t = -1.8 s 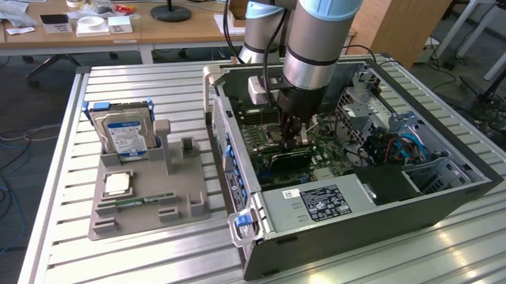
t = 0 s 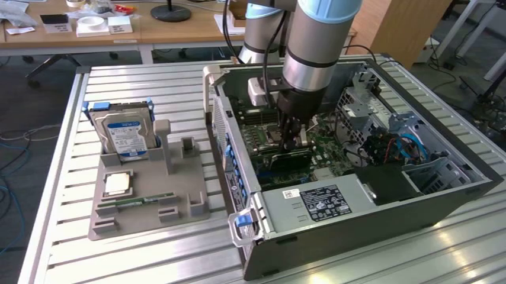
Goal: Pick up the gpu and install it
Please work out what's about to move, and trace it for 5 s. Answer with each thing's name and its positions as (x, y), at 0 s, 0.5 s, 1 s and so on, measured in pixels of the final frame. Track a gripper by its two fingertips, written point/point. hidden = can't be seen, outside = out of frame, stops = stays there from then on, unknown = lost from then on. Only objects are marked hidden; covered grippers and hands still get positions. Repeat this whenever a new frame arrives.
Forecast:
gripper: (283, 152)/(284, 153) (283, 152)/(284, 153) (283, 152)/(284, 154) (283, 152)/(284, 154) (283, 152)/(284, 154) (283, 152)/(284, 154) (284, 150)/(284, 151) (285, 146)/(285, 148) (286, 142)/(287, 143) (288, 137)/(288, 138) (289, 132)/(290, 133)

